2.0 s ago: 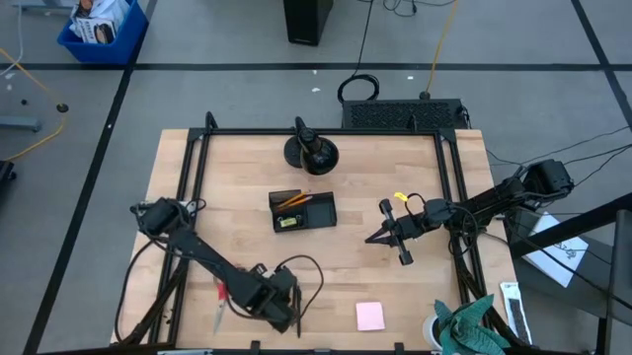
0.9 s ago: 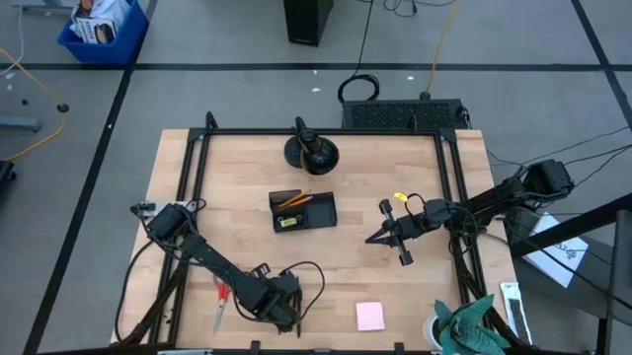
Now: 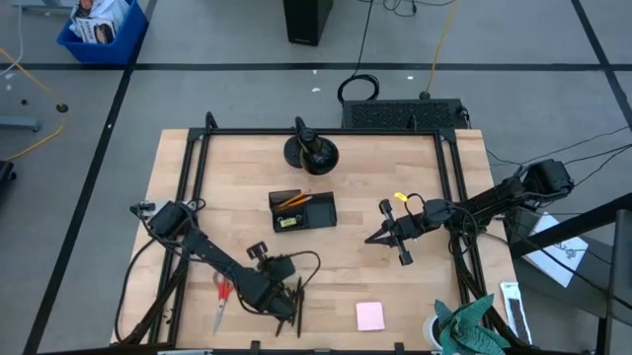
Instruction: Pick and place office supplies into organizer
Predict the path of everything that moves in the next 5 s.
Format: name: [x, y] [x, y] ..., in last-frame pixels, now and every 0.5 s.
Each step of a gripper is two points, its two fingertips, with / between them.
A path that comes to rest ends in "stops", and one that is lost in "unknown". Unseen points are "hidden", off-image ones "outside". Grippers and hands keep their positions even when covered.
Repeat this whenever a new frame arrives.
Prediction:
robot's left gripper: [278, 261]/[278, 262] [285, 217]/[286, 218] [299, 196]/[299, 196] [297, 190]/[297, 190] [301, 195]/[301, 196] [301, 195]/[302, 198] [301, 194]/[303, 199] [309, 188]/[310, 193] [313, 200]/[314, 206] [300, 271]/[300, 277] [295, 318]/[296, 324]

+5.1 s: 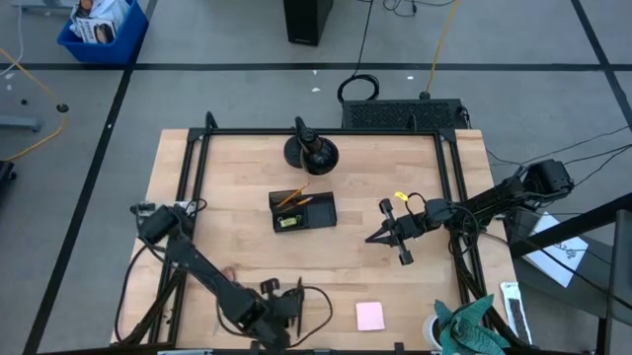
black pen: hidden hidden [285, 314] [285, 314] hidden hidden hidden hidden hidden [298, 202] [298, 196]
robot's left gripper: [291, 311]/[292, 317] [295, 306]/[298, 311] [290, 312]/[294, 316] [287, 301]/[291, 305] [287, 301]/[291, 305] [286, 302]/[289, 306] [285, 297]/[285, 298] [278, 249]/[278, 249] [282, 209]/[282, 209] [303, 192]/[304, 193] [308, 192]/[308, 193]

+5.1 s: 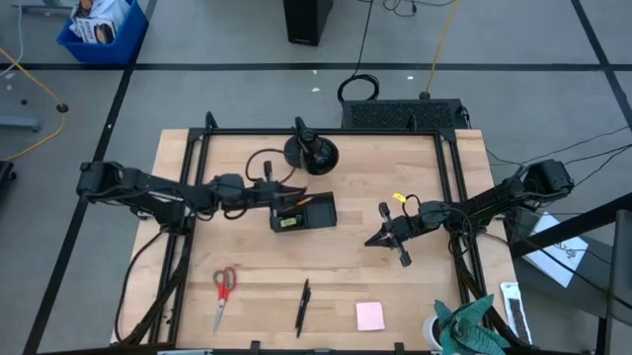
black pen: [298, 194] [290, 193] [289, 195] [289, 195] [288, 195] [287, 195] [289, 196] [288, 200] stops
robot's left gripper: [304, 191]/[304, 192] [294, 192]/[294, 192] [293, 195]/[293, 195] [291, 194]/[291, 195] [289, 194]/[289, 196] [289, 192]/[290, 194] [294, 193]/[295, 197] [293, 190]/[295, 197] [297, 210]/[299, 218] [307, 288]/[309, 292] [308, 289]/[309, 291]

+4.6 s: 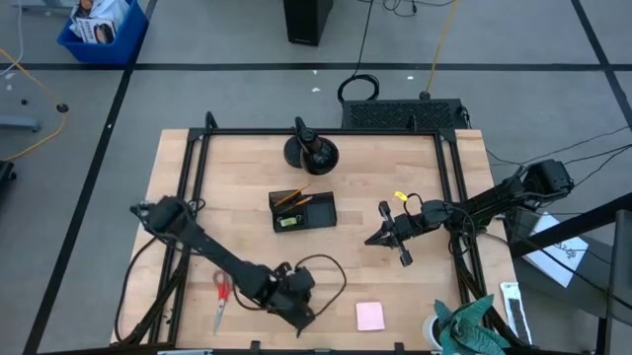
black pen: hidden [301, 304] [301, 304] [296, 298] hidden hidden [293, 274] [290, 237] [304, 194] stops
robot's left gripper: [310, 294]/[311, 296] [308, 288]/[310, 291] [306, 285]/[309, 289] [306, 286]/[309, 291] [299, 285]/[299, 290] [305, 282]/[305, 283] [323, 256]/[323, 258] [326, 206]/[327, 207] [311, 189]/[311, 191] [309, 184]/[309, 184] [314, 189]/[314, 189]

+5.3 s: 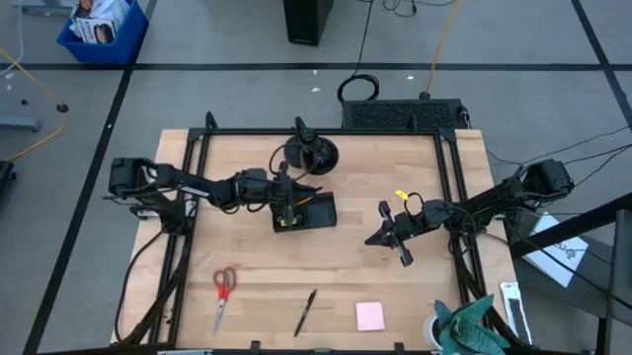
black pen: [307, 195] [292, 194] [293, 196] [292, 197] [292, 197] [291, 198] [289, 199] stops
robot's left gripper: [315, 191]/[315, 191] [298, 188]/[299, 189] [299, 192]/[299, 192] [300, 192]/[301, 195] [300, 192]/[301, 196] [300, 194]/[301, 198] [301, 187]/[303, 199] [285, 198]/[287, 205] [302, 261]/[302, 261] [307, 296]/[308, 297] [307, 298]/[314, 307]

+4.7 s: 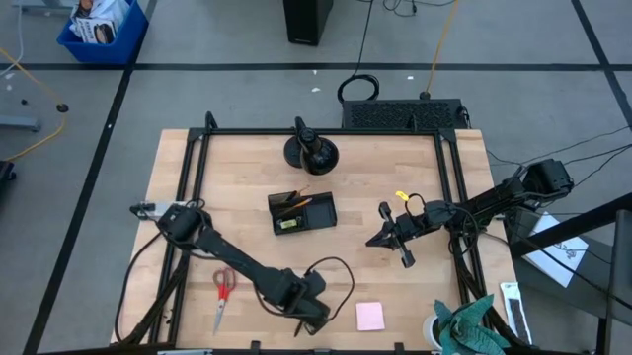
black pen: [305, 313] [303, 309] [301, 305] [293, 280] [285, 249] [276, 219] [285, 206] [291, 196] stops
robot's left gripper: [308, 300]/[311, 305] [307, 295]/[315, 307] [301, 298]/[304, 305] [307, 296]/[308, 299] [311, 248]/[311, 249] [289, 210]/[289, 211] [291, 189]/[291, 190] [295, 194]/[295, 195] [293, 198]/[293, 199] [292, 197]/[293, 200] [298, 189]/[300, 199]

